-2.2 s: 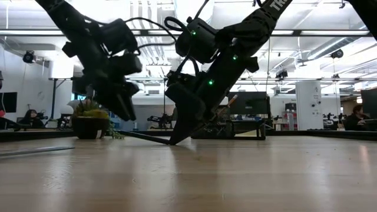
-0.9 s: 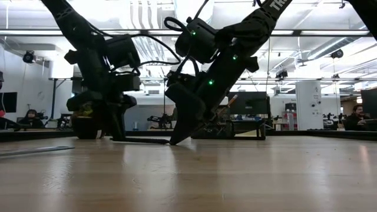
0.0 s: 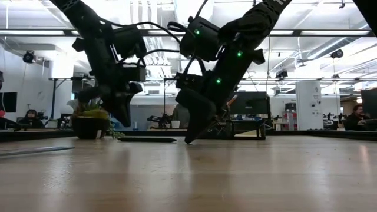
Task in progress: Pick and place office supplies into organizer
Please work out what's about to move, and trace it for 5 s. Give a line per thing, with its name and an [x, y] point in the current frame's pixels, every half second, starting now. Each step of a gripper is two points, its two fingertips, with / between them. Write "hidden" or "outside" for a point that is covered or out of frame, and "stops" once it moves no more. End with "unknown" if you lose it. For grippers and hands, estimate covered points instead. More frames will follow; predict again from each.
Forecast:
black pen: [147, 140] [147, 140] [147, 140] [151, 139] [140, 139] [132, 141] [132, 140] [131, 139] [130, 137] [130, 137] [128, 141]
robot's left gripper: [130, 124]/[130, 124] [139, 123]/[135, 125] [130, 138]/[125, 141] [133, 145]/[133, 146] [124, 133]/[124, 133] [126, 116]/[126, 116] [119, 121]/[119, 121] [115, 123]/[115, 123] [119, 120]/[119, 120] [122, 108]/[122, 108] [114, 99]/[114, 99]
robot's right gripper: [187, 143]/[187, 143] [186, 142]/[186, 142] [184, 141]/[184, 141] [183, 141]/[183, 141] [174, 116]/[175, 116] [170, 114]/[170, 115] [154, 132]/[154, 132] [157, 134]/[158, 134] [158, 142]/[159, 142] [160, 143]/[160, 143] [159, 132]/[159, 132]

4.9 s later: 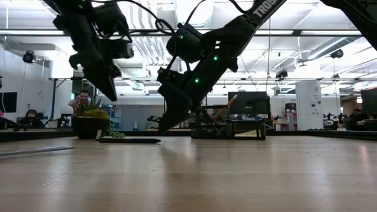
black pen: [128, 141] [128, 141] [128, 140] [129, 133] [124, 137] stops
robot's left gripper: [116, 97]/[116, 97] [110, 103]/[110, 103] [115, 101]/[115, 101] [115, 101]/[115, 101] [107, 109]/[107, 109] [97, 111]/[97, 111] [100, 114]/[100, 114] [102, 123]/[99, 122] [98, 127]/[92, 126] [99, 139]/[93, 139] [99, 136]/[98, 136]
robot's right gripper: [160, 133]/[160, 133] [154, 132]/[154, 132] [152, 137]/[152, 137] [154, 140]/[154, 140] [155, 145]/[156, 145] stops

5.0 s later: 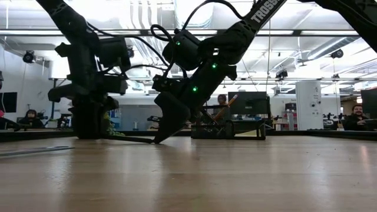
black pen: [123, 138] [133, 117] [163, 95] [193, 74] [199, 87] [204, 101] [207, 113] [208, 117] stops
robot's left gripper: [99, 136]/[98, 136] [112, 112]/[112, 112] [149, 63]/[149, 64] [183, 63]/[182, 64] [191, 85]/[191, 85] [205, 88]/[202, 91] [197, 61]/[195, 64] [134, 58]/[134, 57] outside outside outside
robot's right gripper: [156, 146]/[156, 146] [191, 137]/[191, 137] [240, 111]/[241, 111] [259, 117]/[260, 117] [250, 105]/[250, 105] [255, 107]/[255, 108] [256, 109]/[256, 110] [250, 107]/[251, 107] [243, 105]/[243, 105] stops

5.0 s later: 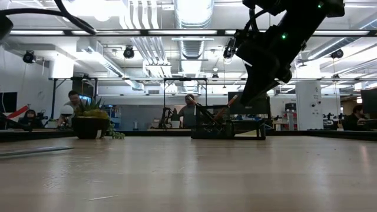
purple-handled scissors: [7, 154] [8, 154] [18, 152] [38, 123] [97, 77] [164, 61] [188, 79] [190, 92] [195, 96] [199, 102] [203, 105]
robot's left gripper: outside outside outside outside [77, 68]/[73, 69] [151, 54]/[149, 56] [177, 66]/[175, 68] [183, 78]/[181, 80] [188, 81]/[186, 83] [189, 84]/[187, 86] [202, 88]/[199, 91]
robot's right gripper: [242, 105]/[242, 105] [242, 105]/[242, 105] [242, 105]/[242, 105] [242, 104]/[242, 104] [244, 103]/[244, 103] [272, 122]/[272, 122] [277, 129]/[278, 129] [284, 135]/[285, 135] [283, 134]/[283, 134] [280, 133]/[280, 133] [277, 132]/[278, 132]

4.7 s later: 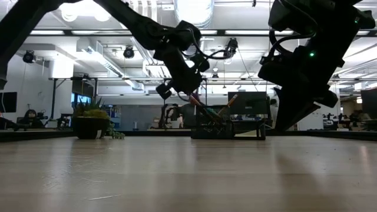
purple-handled scissors: [200, 105] [204, 105] [208, 105] stops
robot's left gripper: [193, 91]/[190, 92] [206, 88]/[202, 92] [210, 67]/[207, 72] [192, 50]/[192, 51] [162, 4]/outside outside outside outside outside [76, 3]/outside [77, 6]/outside
robot's right gripper: [278, 133]/[279, 133] [277, 132]/[278, 132] [277, 132]/[278, 132] [255, 128]/[255, 128] [207, 74]/[207, 74] outside outside outside outside [275, 6]/[275, 7] [292, 18]/[292, 19]

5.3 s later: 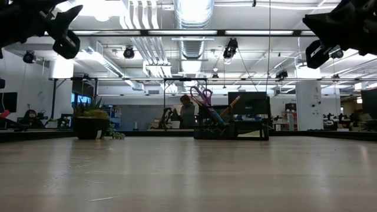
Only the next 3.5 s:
robot's left gripper: [80, 7]/outside [81, 7]/outside [80, 7]/outside [84, 34]/[77, 26] stops
robot's right gripper: [302, 20]/[302, 20] [302, 29]/[302, 29] [303, 28]/[302, 29] [306, 22]/[305, 22] [304, 25]/[304, 26] stops

